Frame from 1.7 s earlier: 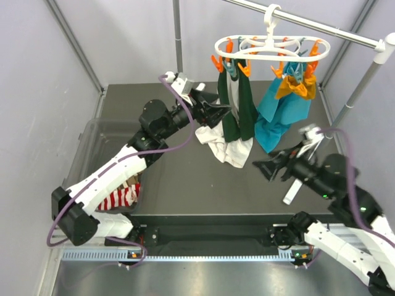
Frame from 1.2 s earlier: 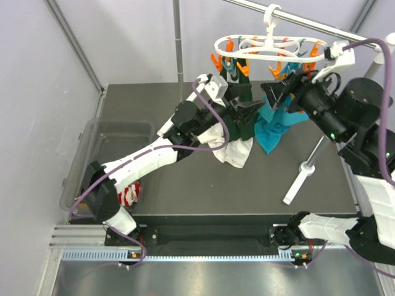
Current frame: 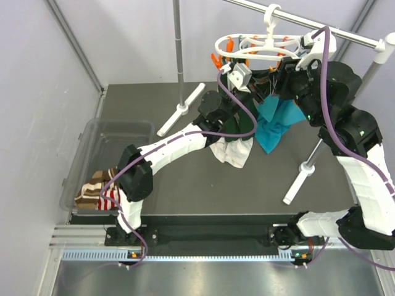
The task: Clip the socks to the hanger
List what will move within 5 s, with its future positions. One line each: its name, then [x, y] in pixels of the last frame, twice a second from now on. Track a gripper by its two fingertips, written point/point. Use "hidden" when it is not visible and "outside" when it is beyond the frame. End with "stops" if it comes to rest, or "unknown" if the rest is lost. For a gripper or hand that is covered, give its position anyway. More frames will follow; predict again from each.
white oval clip hanger: [272, 48] [270, 49] [269, 49] [268, 47] [267, 47] [266, 47] [265, 47] [264, 47] [264, 47] [261, 48] [257, 49]
brown striped sock: [110, 179] [110, 179] [110, 179] [110, 179] [110, 179] [110, 179] [111, 179] [114, 171] [123, 149] [185, 122] [235, 117]
robot's left gripper: [278, 69]/[281, 72] [278, 73]/[281, 76] [278, 75]/[281, 78] [247, 83]/[262, 97] [120, 132]/[142, 127] [117, 170]/[131, 161] [121, 174]/[134, 164] [124, 171]/[129, 167] [130, 137]/[130, 137] [193, 108]/[193, 108] [230, 99]/[230, 99]
robot's right gripper: [271, 72]/[285, 70] [270, 67]/[285, 66] [268, 68]/[276, 67] [274, 65]/[275, 65] [274, 68]/[275, 68] [273, 69]/[274, 69] [270, 70]/[271, 70] [270, 70]/[271, 70] [269, 71]/[270, 71] [265, 72]/[266, 72] [259, 72]/[260, 72]

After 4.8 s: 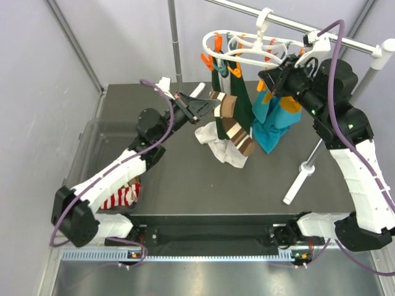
brown striped sock: [234, 122] [236, 109] [241, 109] [243, 107] [245, 113] [256, 112] [261, 110] [263, 110] [260, 110] [258, 113] [261, 108]
robot's left gripper: [219, 101]/[219, 101] [236, 92]/[236, 92] [242, 92]/[242, 92] [243, 89]/[243, 89] [247, 91]/[247, 91] [244, 105]/[250, 103] [232, 88]/[244, 94] [236, 73]/[248, 79] [240, 71]/[242, 72] [240, 72]/[241, 72] [234, 67]/[240, 71]
robot's right gripper: [261, 73]/[262, 73] [258, 73]/[259, 73] [258, 74]/[258, 74] [257, 74]/[258, 74] [249, 83]/[261, 82] [257, 92]/[279, 88] [263, 104]/[274, 98] [239, 95]/[251, 89] [242, 82]/[252, 79] [234, 71]/[249, 68] [238, 69]/[253, 67]

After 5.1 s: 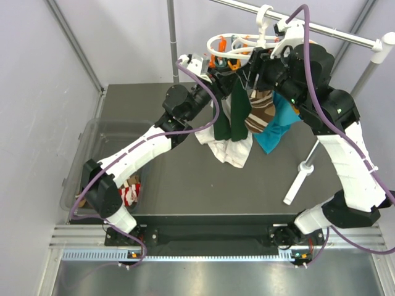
brown striped sock: [262, 107] [260, 112] [264, 105] [260, 108] [261, 107] [264, 112] [262, 111] [260, 112] [258, 114] stops
brown striped sock: [109, 189] [109, 189] [109, 189] [109, 189] [109, 189] [109, 189] [109, 189] [109, 186] [138, 163] [188, 124] [217, 118]
robot's left gripper: [234, 67]/[240, 70] [239, 70]/[242, 72] [238, 74]/[241, 76] [238, 75]/[241, 77] [194, 95]/[212, 99] [117, 169]/[133, 159] [122, 187]/[133, 176] [128, 182]/[128, 181] [135, 146]/[135, 146] [190, 105]/[190, 105] [213, 96]/[213, 96]
robot's right gripper: [237, 70]/[253, 67] [236, 68]/[252, 65] [230, 70]/[244, 67] [234, 65]/[237, 65] [238, 67]/[238, 67] [241, 71]/[241, 71] [240, 72]/[241, 72] [240, 72]/[241, 72] [239, 72]/[240, 72] [234, 73]/[235, 73] [232, 73]/[232, 73]

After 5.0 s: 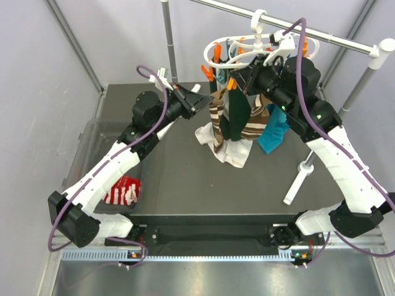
brown striped sock: [217, 118] [217, 116] [215, 112] [229, 113] [233, 105] [233, 105] [235, 105] [236, 106] [238, 109] stops
robot's left gripper: [213, 97]/[213, 97] [217, 90]/[217, 90] [220, 86]/[220, 86] [228, 89]/[228, 89] [220, 104]/[230, 101] [212, 87]/[220, 90] [224, 73]/[232, 78] [228, 73]/[231, 74] [230, 79]/[232, 81] [231, 85]/[233, 86] [229, 85]/[231, 87]
robot's right gripper: [232, 73]/[233, 73] [231, 73]/[232, 73] [231, 73]/[232, 73] [232, 79]/[240, 78] [241, 92]/[260, 89] [247, 105]/[255, 100] [236, 102]/[242, 97] [227, 90]/[234, 87] [221, 77]/[233, 73] [219, 76]/[232, 73] [215, 75]/[227, 72]

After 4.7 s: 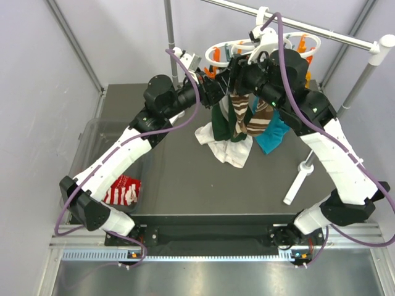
white oval clip hanger: [262, 49] [258, 47] [255, 45] [257, 44] [260, 46] stops
brown striped sock: [262, 110] [258, 108] stops
red and white striped sock: [117, 194] [117, 194] [117, 194] [117, 194] [117, 194] [117, 194] [118, 194] [118, 194] [118, 193] [120, 163] [151, 124]
robot's left gripper: [230, 84]/[232, 86] [228, 86]/[230, 87] [213, 80]/[229, 89] [148, 129]/[166, 126] [117, 178]/[130, 166] [128, 196]/[137, 185] [134, 192]/[134, 192] [115, 164]/[119, 159] [131, 196]/[140, 182] [126, 153]/[126, 153] [152, 111]/[152, 111]
robot's right gripper: [216, 76]/[229, 73] [215, 75]/[222, 73] [221, 72]/[221, 72] [226, 75]/[226, 75] [227, 77]/[228, 76] stops

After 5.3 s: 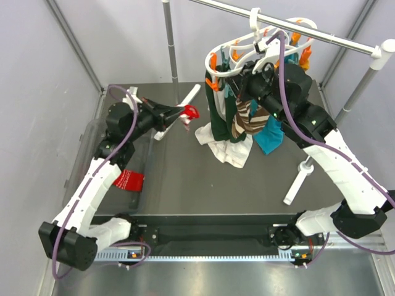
brown striped sock: [258, 107] [258, 108] [259, 109] [259, 109] [259, 109] [259, 109] [260, 109] [264, 110] [260, 111] [261, 110] [266, 107]
brown striped sock: [241, 110] [239, 112] [235, 115] [235, 115] [235, 115] [236, 115] [236, 115] [239, 114] [236, 109] stops
red and white striped sock: [188, 117] [216, 114] [222, 112] [222, 113] [220, 114] [220, 111] [222, 107] [225, 113] [221, 101] stops
robot's left gripper: [183, 108]/[183, 108] [219, 104]/[219, 104] [220, 95]/[220, 95] [218, 97]/[218, 97] [216, 99]/[216, 99] [216, 95]/[216, 95] [219, 91]/[219, 91] [222, 94]/[222, 93] [224, 107]/[221, 90] [191, 95]/[200, 91] [204, 82]/[213, 86]
robot's right gripper: [227, 78]/[227, 78] [225, 79]/[226, 79] [227, 79]/[227, 78] [227, 80]/[228, 80] [230, 80]/[230, 80] [230, 80]/[230, 80] [230, 81]/[233, 79] [225, 86]/[240, 81] [232, 87]/[251, 81] [242, 103]/[253, 96] [235, 117]/[240, 110]

